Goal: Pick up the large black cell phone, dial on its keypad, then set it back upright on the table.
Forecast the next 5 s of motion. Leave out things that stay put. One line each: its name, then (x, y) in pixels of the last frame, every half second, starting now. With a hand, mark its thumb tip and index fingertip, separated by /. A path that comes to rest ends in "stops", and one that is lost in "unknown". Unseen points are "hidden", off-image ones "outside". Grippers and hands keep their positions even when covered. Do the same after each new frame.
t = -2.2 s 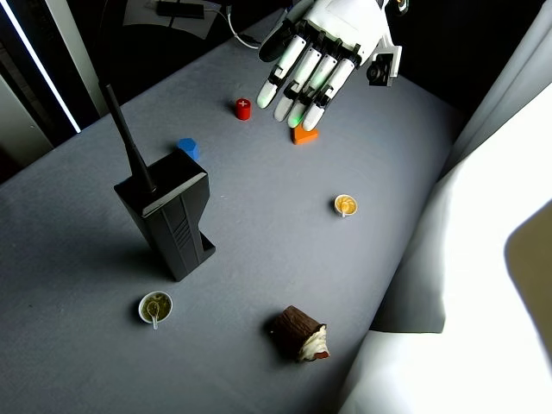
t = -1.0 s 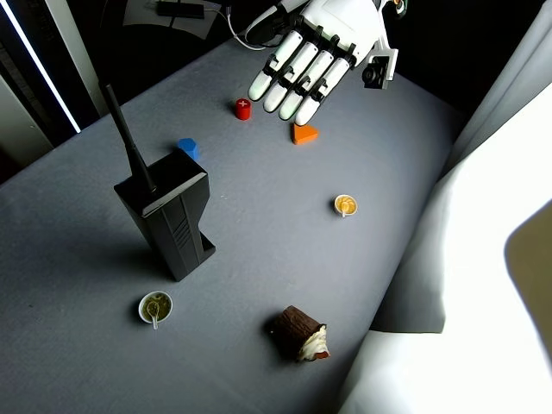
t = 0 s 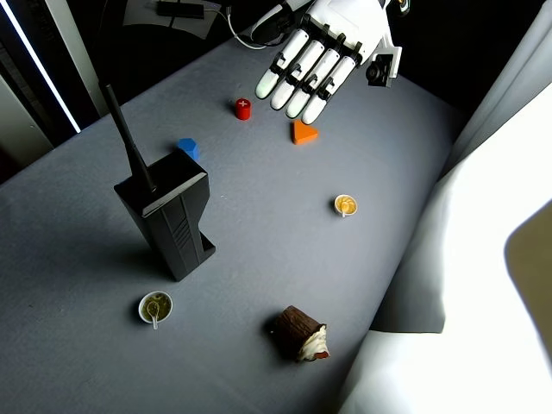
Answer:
left robot hand: outside (0, 164)/(66, 343) (46, 167)/(103, 340) (81, 157)/(138, 321) (97, 151)/(156, 308) (116, 157)/(171, 299) (134, 164)/(184, 297) (139, 159)/(194, 291) (139, 148)/(205, 271) (149, 157)/(205, 240) (158, 165)/(205, 209)
right robot hand: (254, 39)/(260, 95) (254, 39)/(260, 95) (253, 39)/(258, 95) (251, 39)/(254, 96) (249, 40)/(251, 98) (248, 40)/(250, 98) (248, 40)/(250, 98) (248, 42)/(249, 100) (248, 43)/(249, 102) stops

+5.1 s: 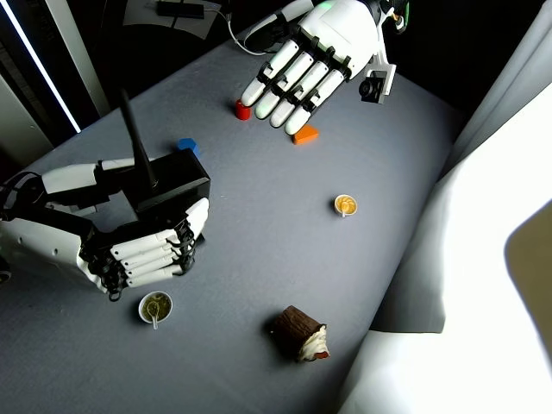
large black cell phone: (168, 210) (143, 205) (117, 200) (97, 193) (97, 176) (96, 164) stops
left robot hand: (160, 166)/(205, 203) (122, 162)/(184, 194) (84, 158)/(162, 185) (53, 151)/(144, 173) (51, 132)/(142, 146) (49, 118)/(138, 126) (50, 116)/(139, 124) (52, 114)/(141, 123) (50, 120)/(140, 129) (51, 118)/(141, 127) (52, 116)/(141, 125)
right robot hand: (248, 47)/(246, 103) (259, 62)/(246, 109) (271, 77)/(247, 115) (277, 92)/(241, 123) (259, 109)/(211, 137) (235, 120)/(175, 148) (227, 129)/(166, 166) (218, 137)/(160, 185) (244, 146)/(203, 192) (272, 152)/(237, 199) (246, 142)/(202, 190)

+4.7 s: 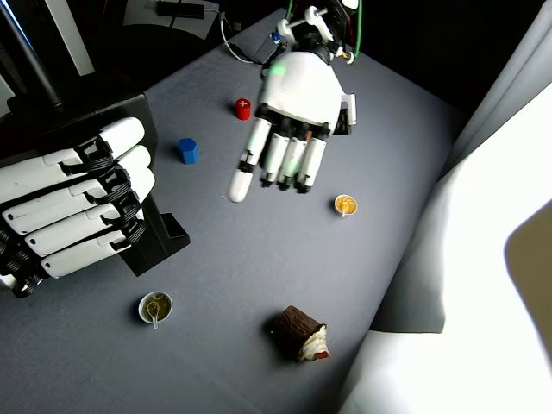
large black cell phone: (98, 164) (99, 163) (100, 179) (98, 214) (105, 217) (114, 214) (129, 219) (142, 216) (145, 216) (136, 212) (131, 209)
left robot hand: (51, 116)/(141, 125) (52, 116)/(141, 124) (55, 136)/(145, 150) (62, 168)/(142, 204) (82, 168)/(146, 213) (92, 168)/(158, 207) (107, 177)/(172, 214) (122, 177)/(185, 210) (124, 178)/(186, 210) (117, 176)/(176, 208) (111, 173)/(170, 203)
right robot hand: (270, 151)/(235, 199) (231, 137)/(181, 184) (239, 127)/(188, 166) (252, 97)/(209, 120) (234, 38)/(209, 78) (220, 3)/(207, 85) (251, 0)/(239, 68) (279, 0)/(284, 53) (292, 0)/(321, 35) (287, 0)/(316, 33) (284, 0)/(312, 36)

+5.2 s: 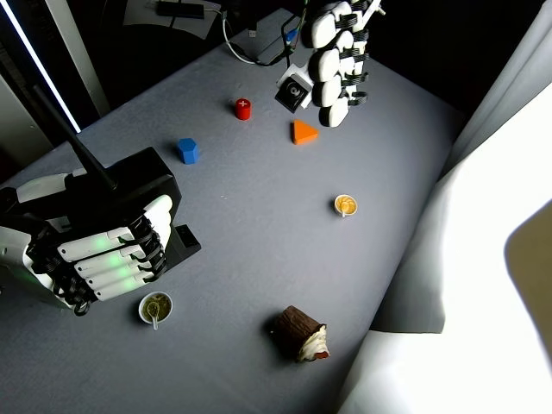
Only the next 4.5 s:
large black cell phone: (129, 207) (129, 207) (129, 206) (129, 208) (131, 212) (133, 214) (140, 211) (149, 206) stops
left robot hand: (109, 172)/(167, 201) (109, 173)/(167, 202) (109, 172)/(167, 201) (111, 172)/(177, 216) (118, 172)/(185, 232) (122, 172)/(186, 238) (117, 167)/(184, 244) (107, 159)/(181, 253) (72, 131)/(170, 254) (9, 82)/(149, 239)
right robot hand: (283, 0)/(310, 37) (283, 0)/(310, 30) (293, 0)/(323, 23) (298, 0)/(330, 20) (300, 0)/(334, 22) stops

